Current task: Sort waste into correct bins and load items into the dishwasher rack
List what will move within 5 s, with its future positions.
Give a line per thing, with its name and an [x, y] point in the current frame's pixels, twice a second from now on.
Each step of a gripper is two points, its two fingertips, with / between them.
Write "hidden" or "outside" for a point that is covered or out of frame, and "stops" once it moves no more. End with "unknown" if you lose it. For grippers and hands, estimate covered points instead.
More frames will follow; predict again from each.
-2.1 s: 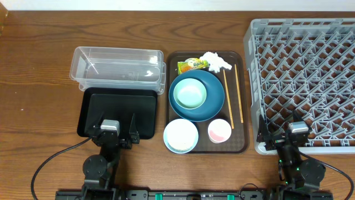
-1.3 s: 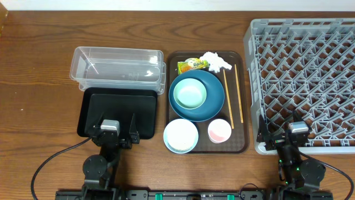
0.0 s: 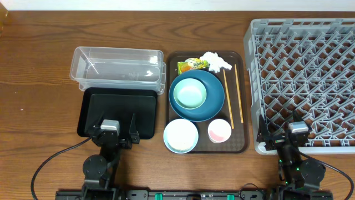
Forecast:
pink cup: [219, 131] [219, 131] [219, 131] [219, 131] [219, 131] [219, 131] [219, 131] [212, 121] [197, 100] [189, 92] [204, 90]
robot's left gripper: [105, 113]/[134, 116] [115, 108]/[144, 116] [120, 102]/[148, 114] [148, 75]/[168, 89] [155, 102]/[178, 105] [183, 108]/[205, 118] [205, 124]/[219, 132] [207, 129]/[208, 129] [179, 87]/[179, 87] [178, 92]/[178, 92] [177, 92]/[178, 93]
robot's right gripper: [261, 115]/[292, 111] [256, 117]/[286, 110] [260, 117]/[292, 107] [262, 100]/[289, 98] [234, 117]/[258, 114] [244, 103]/[272, 107] [260, 102]/[288, 112] [260, 102]/[288, 112] [234, 98]/[252, 91] [201, 111]/[208, 88] [195, 107]/[200, 94]

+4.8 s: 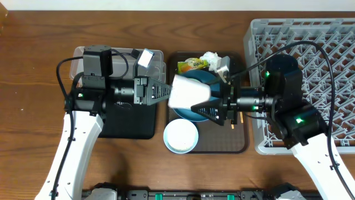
pink cup: [189, 93] [227, 86] [296, 101] [298, 131] [295, 132] [292, 132] stops
mint green bowl: [190, 93] [190, 93] [190, 93] [190, 93] [190, 93] [190, 93] [190, 93] [190, 93] [190, 93] [208, 84] [297, 60]
robot's left gripper: [178, 92]/[178, 92] [176, 90]/[179, 90] [175, 88]/[179, 88] [175, 88]/[179, 88] [175, 88]/[178, 88] [133, 110]/[149, 106] [116, 123]/[138, 116] stops
robot's right gripper: [192, 107]/[197, 91] [229, 101]/[241, 94] [289, 113]/[308, 119] [291, 132]/[310, 139] [283, 127]/[313, 138] [242, 97]/[262, 95] [228, 92]/[242, 92] [211, 92]/[222, 92] [202, 95]/[206, 94] [232, 79]/[232, 79] [348, 73]/[348, 73]

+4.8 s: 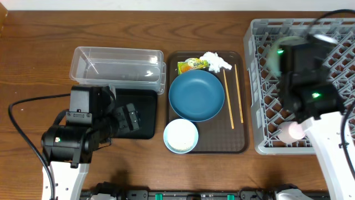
mint green bowl: [288, 57] [313, 64] [333, 71] [310, 70] [305, 74] [305, 74] [305, 74] hidden hidden hidden [305, 74]
wooden chopstick: [229, 99] [229, 99] [229, 99] [229, 99] [229, 99] [229, 99] [229, 99] [253, 82] [280, 62] [264, 78] hidden
robot's right gripper: [322, 66]/[322, 66] outside [340, 72]/[340, 72] [306, 69]/[324, 66] [264, 65]/[285, 64] [226, 102]/[236, 102] [229, 110]/[233, 110] [240, 100]/[240, 100] [278, 78]/[278, 78] [263, 80]/[273, 79] [232, 91]/[238, 90]

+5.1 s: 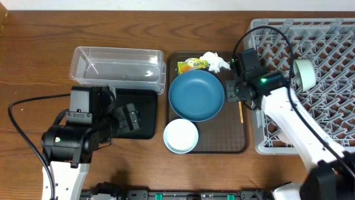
wooden chopstick: [239, 93] [238, 93] [239, 93] [260, 77] hidden hidden hidden hidden hidden hidden hidden
dark blue plate: [196, 96] [196, 96] [196, 96] [196, 96] [196, 96] [196, 96] [196, 96] [209, 84] hidden hidden hidden
robot's right gripper: [233, 91]/[239, 90] [234, 100]/[242, 100] [240, 101]/[240, 101] [265, 74]/[265, 74] [255, 80]/[268, 79] [220, 89]/[233, 88] [218, 98]/[223, 98] [238, 86]/[238, 86] outside outside outside

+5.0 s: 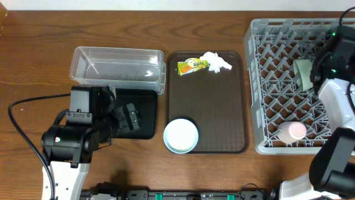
mint green bowl: [305, 74] hidden hidden hidden hidden [298, 84] hidden hidden [298, 84] stops
dark blue plate: hidden hidden [331, 78] [327, 81] [323, 84] [321, 86] stops
robot's right gripper: outside [349, 53]/outside [292, 46]/[312, 42] [216, 71]/[228, 70] [208, 65]/[221, 63] [212, 70]/[228, 68] [216, 82]/[245, 72] [234, 110]/[265, 98] [251, 108]/[285, 97] [254, 125]/[285, 118] [251, 118]/[281, 111]

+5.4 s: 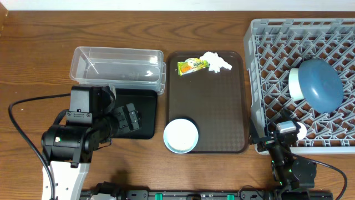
light blue rice bowl: [181, 136] [181, 136] [181, 136] [181, 136] [181, 132] [180, 128] [170, 124] [143, 108] [139, 105] [134, 108] [133, 107]
robot's left gripper: [114, 124]/[140, 115] [116, 124]/[141, 115] [160, 134]/[184, 135] [188, 138]/[201, 140] [196, 135]/[197, 135] [194, 136]/[196, 136] [193, 128]/[194, 128] [157, 104]/[158, 104] [143, 104]/[143, 104] [136, 106]/[136, 106] [134, 104]/[134, 104]

